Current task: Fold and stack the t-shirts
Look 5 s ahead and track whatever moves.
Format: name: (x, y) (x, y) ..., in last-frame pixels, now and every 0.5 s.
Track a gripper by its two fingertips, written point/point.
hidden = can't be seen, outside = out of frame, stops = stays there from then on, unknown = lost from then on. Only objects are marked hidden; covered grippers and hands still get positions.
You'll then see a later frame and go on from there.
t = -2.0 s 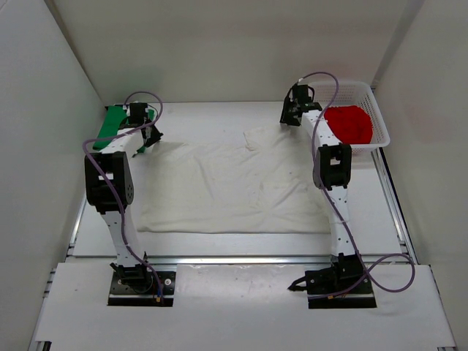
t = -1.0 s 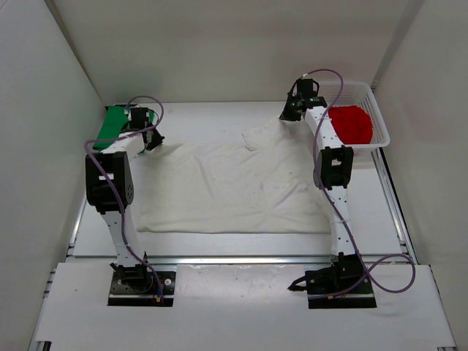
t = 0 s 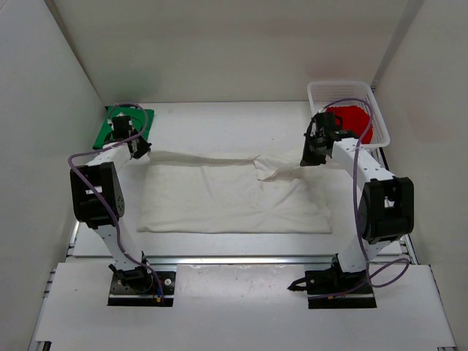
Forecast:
white t-shirt: (235, 193) (230, 194) (235, 202) stops
robot's left gripper: (148, 149)/(148, 149) (143, 138)/(143, 138) (146, 178)/(146, 178) (143, 169)/(148, 166) (205, 189)/(209, 188) (214, 200)/(218, 199) stops
robot's right gripper: (301, 164)/(303, 164) (305, 161)/(307, 162) (316, 201)/(319, 202) (313, 200)/(317, 200) (267, 203)/(269, 203) (265, 199)/(268, 198) (266, 201)/(268, 200) (267, 200)/(271, 199) (266, 200)/(269, 199) (268, 199)/(270, 199) (271, 200)/(273, 199)

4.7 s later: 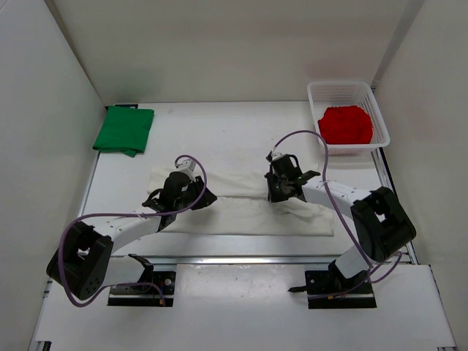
white t-shirt: (235, 203) (235, 203) (235, 203) (235, 203) (237, 203) (237, 203) (237, 202) (237, 203) (237, 206) (231, 198) (210, 167)
robot's left gripper: (212, 198)/(216, 197) (211, 197)/(215, 197) (210, 194)/(214, 193) (200, 189)/(204, 188) (206, 180)/(210, 178) (195, 181)/(198, 179) (185, 183)/(188, 180) (213, 186)/(217, 184) (221, 201)/(225, 199) (221, 195)/(226, 194) (204, 195)/(209, 194)
robot's right gripper: (269, 199)/(271, 198) (270, 205)/(272, 205) (263, 212)/(265, 211) (271, 198)/(275, 198) (313, 179)/(317, 183) (311, 180)/(312, 181) (318, 184)/(319, 186) (311, 180)/(313, 181) (302, 210)/(304, 211) (282, 199)/(284, 199) (244, 129)/(245, 130)

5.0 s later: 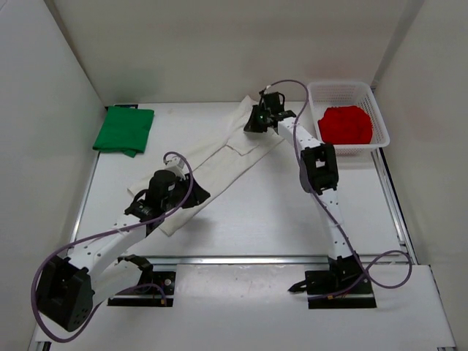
white t-shirt: (208, 165) (210, 165) (219, 167) (232, 170) (254, 179) (254, 179) (254, 179) (254, 175) (258, 159) (256, 157) (252, 161)
robot's left gripper: (204, 195)/(209, 194) (202, 198)/(208, 197) (199, 196)/(205, 195) (204, 201)/(210, 200) (204, 212)/(213, 212) (200, 232)/(211, 234) (210, 239)/(210, 239) (210, 221)/(210, 221) (229, 156)/(229, 156) (224, 148)/(231, 146) (227, 180)/(232, 179)
robot's right gripper: (244, 129)/(245, 130) (234, 166)/(241, 165) (221, 189)/(228, 190) (255, 188)/(256, 189) (277, 196)/(284, 199) (276, 238)/(284, 240) (275, 250)/(277, 250) (279, 215)/(281, 216) (294, 175)/(296, 176) (289, 159)/(293, 161) (275, 176)/(277, 177)

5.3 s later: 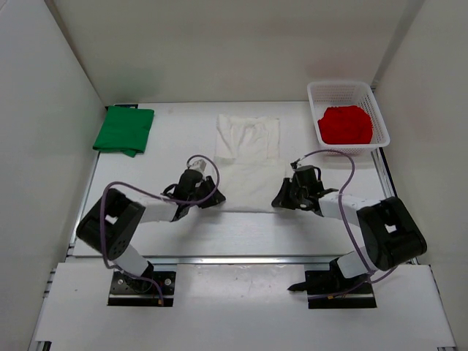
white t-shirt: (249, 164) (239, 173) (239, 174) (236, 179) (234, 175) (234, 164) (235, 161) (233, 167) (231, 174) (229, 177) (226, 177)
robot's left gripper: (220, 200)/(224, 198) (200, 206)/(210, 204) (203, 217)/(210, 216) (203, 223)/(203, 223) (197, 200)/(197, 200) (203, 143)/(203, 143) (191, 133)/(197, 129) (207, 178)/(210, 176) (204, 187)/(209, 185) (197, 169)/(200, 167) (190, 166)/(195, 161)
robot's right gripper: (272, 203)/(274, 204) (274, 205)/(283, 207) (274, 215)/(279, 216) (273, 224)/(275, 224) (271, 202)/(273, 202) (271, 141)/(272, 142) (268, 133)/(273, 135) (257, 184)/(259, 185) (263, 188)/(264, 189) (246, 159)/(248, 159) (247, 161)/(249, 162)

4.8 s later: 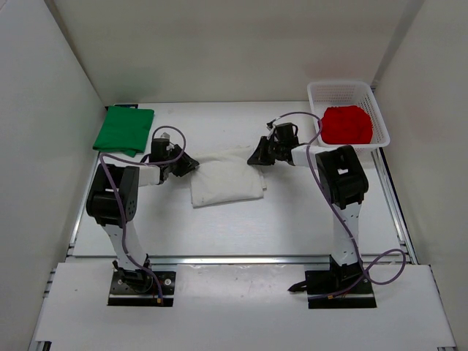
white t-shirt: (227, 176) (225, 177) (225, 176) (191, 150) (155, 123) (134, 130) (130, 130) stops
red t-shirt: (346, 125) (346, 125) (346, 125) (346, 125) (346, 125) (346, 125) (346, 125) (346, 125) (346, 125) (346, 125) (311, 119)
robot's left gripper: (194, 167)/(197, 163) (180, 162)/(185, 158) (186, 179)/(196, 173) (213, 160)/(213, 160) (164, 94)/(164, 94) (118, 166)/(123, 147) (168, 137)/(179, 129) (236, 199)/(244, 200) (243, 212)/(251, 214) (243, 215)/(250, 217) (237, 206)/(244, 206)
robot's right gripper: (248, 162)/(249, 162) (242, 154)/(250, 157) (251, 184)/(261, 186) (262, 184)/(271, 187) (266, 187)/(275, 191) (258, 194)/(266, 197) (266, 174)/(267, 174) (335, 128)/(343, 132) (339, 129)/(352, 135) (339, 127)/(341, 128) (345, 76)/(348, 77)

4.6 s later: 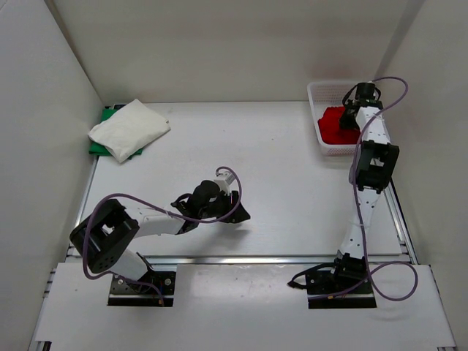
red t-shirt: (346, 125) (304, 118) (264, 141) (241, 188) (241, 188) (241, 188) (241, 188) (240, 187) (236, 191) (239, 187) (241, 177)
robot's left gripper: (243, 215)/(250, 216) (236, 203)/(242, 203) (196, 187)/(203, 184) (193, 191)/(200, 188) (184, 190)/(195, 185) (194, 203)/(202, 200) (203, 194)/(203, 194) (201, 194)/(201, 194) (182, 198)/(188, 194) (192, 191)/(192, 191) (173, 134)/(173, 134)
robot's right gripper: (340, 126)/(342, 127) (339, 66)/(342, 67) (277, 61)/(279, 61) (286, 142)/(294, 146) (214, 215)/(223, 210) (222, 212)/(234, 210) (233, 205)/(236, 204) (218, 206)/(228, 204) (229, 207)/(231, 207) (275, 190)/(277, 190) (294, 143)/(296, 143)

